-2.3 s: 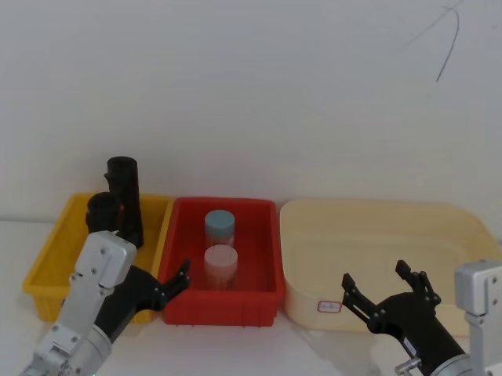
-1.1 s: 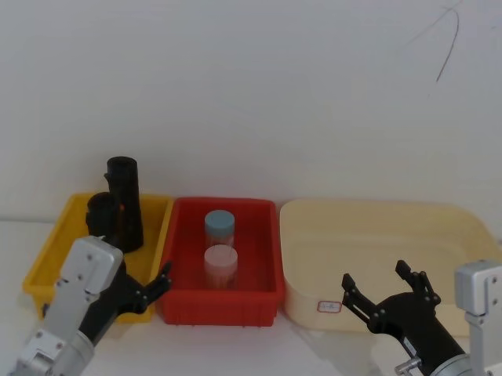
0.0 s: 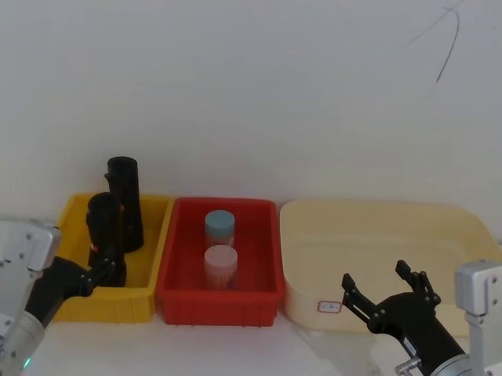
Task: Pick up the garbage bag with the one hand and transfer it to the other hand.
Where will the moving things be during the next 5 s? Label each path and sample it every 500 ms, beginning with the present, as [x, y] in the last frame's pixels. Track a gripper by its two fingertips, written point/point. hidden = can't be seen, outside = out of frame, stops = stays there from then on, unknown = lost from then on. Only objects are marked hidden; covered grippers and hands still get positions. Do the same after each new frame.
black garbage bag roll: [107, 240] [107, 240] [107, 240] [108, 240] [115, 219] [143, 193] [183, 178] [228, 191] [274, 205] [291, 210] [289, 211]
robot's left gripper: [62, 230]/[114, 250] [79, 223]/[127, 242] [91, 210]/[137, 229] [104, 204]/[134, 216] [113, 181]/[132, 190] [142, 142]/[159, 152] [190, 129]/[207, 142] [246, 138]/[262, 152] [295, 155]/[309, 169] [299, 159]/[312, 171] [295, 160]/[308, 170]

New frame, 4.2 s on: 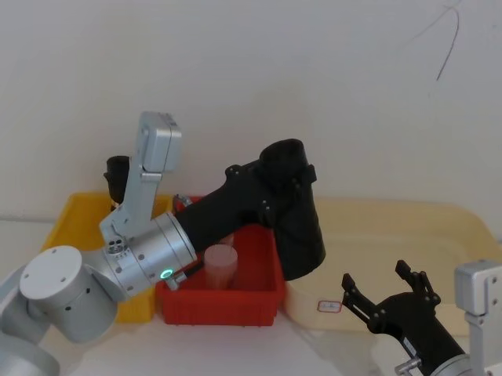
black garbage bag roll: [293, 210] [291, 210] [289, 211] [287, 211] [287, 211] [287, 211] [287, 211] [287, 211] [288, 209] [293, 205] [331, 192]
robot's left gripper: [301, 158]/[315, 171] [297, 160]/[310, 170] [294, 160]/[307, 170] [293, 160]/[306, 170] [293, 160]/[306, 170] [293, 160]/[306, 170] [293, 160]/[306, 170] [293, 160]/[306, 170] [293, 160]/[306, 170] [288, 155]/[314, 175] [282, 152]/[318, 180]
robot's right gripper: [343, 278]/[395, 263] [343, 278]/[395, 263] [332, 275]/[382, 254] [302, 278]/[351, 245] [282, 271]/[329, 233] [276, 260]/[322, 221] [266, 253]/[310, 215] [264, 242]/[300, 213] [273, 234]/[297, 216] [277, 233]/[301, 215] [315, 221]/[340, 207]

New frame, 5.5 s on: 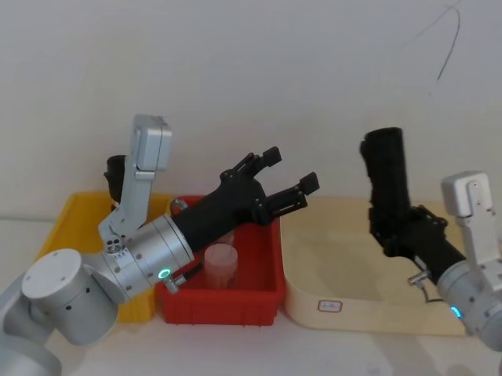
black garbage bag roll: [388, 186] [416, 249] [414, 262] stops
pink-lidded toothpick jar: [221, 268] [221, 268] [221, 268] [221, 268] [221, 268] [221, 268] [221, 268] [223, 267] [224, 266] [225, 266] [236, 253]
robot's left gripper: [282, 152]/[318, 180] [282, 152]/[318, 180] [281, 152]/[317, 180] [246, 138]/[286, 164] [178, 113]/[223, 138] [142, 99]/[190, 124] [131, 94]/[180, 120] [127, 93]/[178, 118] stops
robot's right gripper: [371, 211]/[396, 202] [399, 221]/[436, 209] [379, 227]/[423, 207] [325, 227]/[366, 201] [261, 234]/[299, 205] [224, 253]/[260, 220] [205, 270]/[237, 235] [201, 269]/[232, 233] [201, 271]/[231, 236] [207, 268]/[227, 243] [216, 249]/[238, 225]

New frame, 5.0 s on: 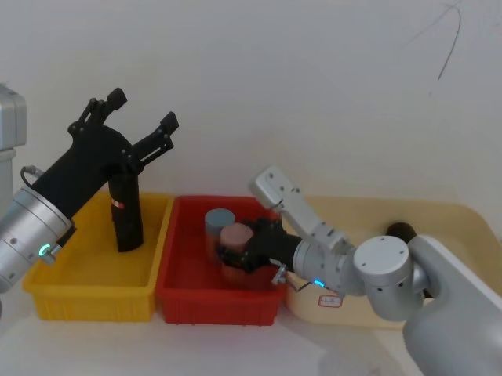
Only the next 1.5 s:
pink-lidded toothpick jar: [236, 253] [275, 204] [296, 221] [317, 238]
robot's right gripper: [216, 249]/[238, 225] [256, 198]/[281, 177] [304, 209]/[332, 189] [315, 232]/[353, 206]

